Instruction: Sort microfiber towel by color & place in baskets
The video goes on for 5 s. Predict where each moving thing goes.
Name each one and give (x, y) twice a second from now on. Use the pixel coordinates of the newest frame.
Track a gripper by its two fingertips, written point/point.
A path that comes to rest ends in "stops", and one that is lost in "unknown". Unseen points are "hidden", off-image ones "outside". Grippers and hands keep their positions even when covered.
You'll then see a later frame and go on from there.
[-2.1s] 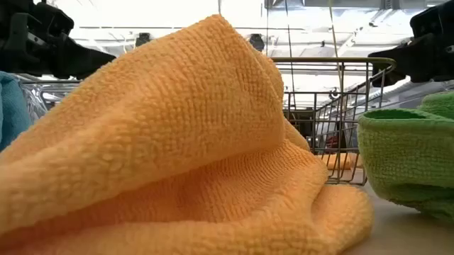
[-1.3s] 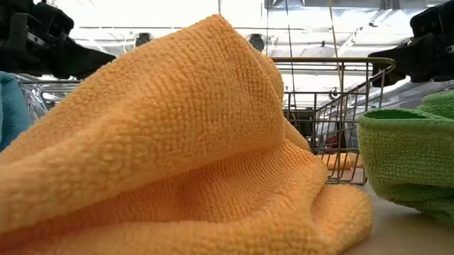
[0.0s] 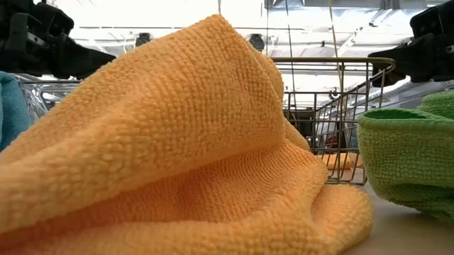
robot's left gripper: (114, 61)/(113, 61) (114, 61)/(113, 61) (114, 61)/(113, 61) (114, 61)/(113, 61) (114, 61)/(113, 61) (114, 60)/(113, 60) (114, 59)/(113, 59) (114, 58)/(113, 57) (106, 6)/(105, 5) outside outside
robot's right gripper: (369, 57)/(369, 57) (369, 57)/(369, 57) (369, 57)/(369, 57) (369, 57)/(369, 57) (370, 39)/(370, 39) outside outside outside outside outside (311, 7)/(311, 7)

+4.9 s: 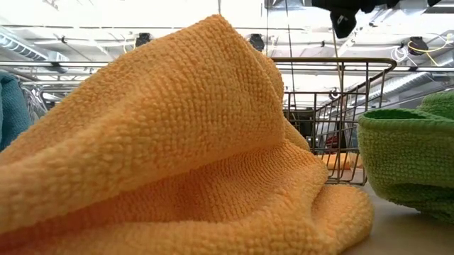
green microfiber towel: (424, 156) (424, 156) (424, 156) (424, 156) (424, 156) (426, 156) (424, 155) (419, 149) (399, 119) (355, 62) (311, 6)
robot's right gripper: (311, 2)/(311, 2) (325, 1)/(325, 1) outside outside outside outside outside outside outside outside outside

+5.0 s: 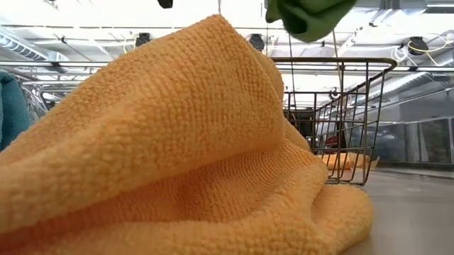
green microfiber towel: (311, 6) (295, 11) (280, 9) (270, 6) (261, 3) (251, 8) (239, 13) (233, 17) hidden hidden hidden
robot's right gripper: outside outside outside outside outside outside outside (266, 3)/(279, 3) outside outside outside

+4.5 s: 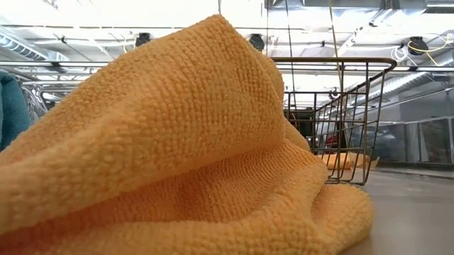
green microfiber towel: hidden hidden hidden (228, 13) (263, 35) (281, 96) (282, 135) (281, 149) (281, 153) stops
robot's left gripper: outside outside outside outside (223, 8)/outside (200, 16)/outside outside stops
robot's right gripper: outside outside outside outside (283, 12)/(283, 12) (275, 74)/(275, 74) (283, 120)/(283, 120) (276, 123)/(276, 122) (279, 102)/(279, 101) (263, 116)/(264, 116) (263, 139)/(263, 139)

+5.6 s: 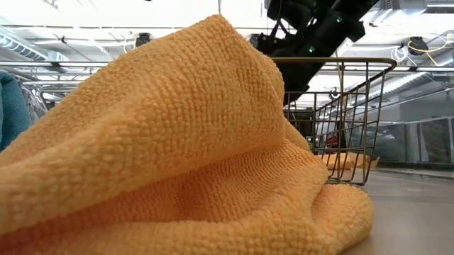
robot's left gripper: outside outside outside (189, 25)/(195, 21) (167, 63)/(176, 65) (163, 79)/(172, 80) (171, 115)/(176, 107) (171, 143)/(176, 136) (170, 149)/(172, 146) (176, 146)/(176, 146) (187, 65)/(187, 65)
robot's right gripper: (256, 115)/(256, 115) (248, 147)/(249, 147) (248, 143)/(248, 143) (251, 82)/(251, 82) (256, 85)/(256, 85) (255, 84)/(255, 84) (255, 83)/(255, 83) (256, 82)/(256, 82) (255, 82)/(255, 82) (256, 82)/(256, 82) (248, 72)/(248, 72)

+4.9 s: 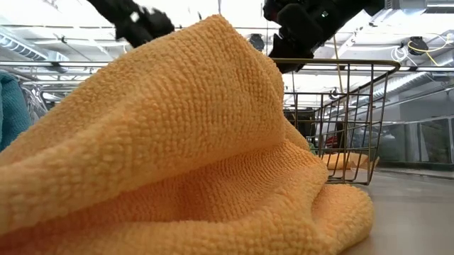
green microfiber towel: hidden (184, 62) hidden (194, 57) (190, 45) (180, 38) (181, 32) (181, 30) (189, 26) (201, 21) (204, 19)
robot's left gripper: (186, 84)/(186, 84) (184, 19)/(184, 19) (194, 29)/(194, 29) (198, 21)/(198, 21) outside outside outside outside outside outside outside
robot's right gripper: (253, 79)/(253, 79) (240, 51)/(243, 52) (234, 64)/(241, 67) (222, 95)/(228, 97) (230, 115)/(230, 115) (235, 98)/(239, 99) (252, 113)/(261, 116) (249, 78)/(257, 84) outside/(245, 15) outside/(225, 6) outside/(211, 1)

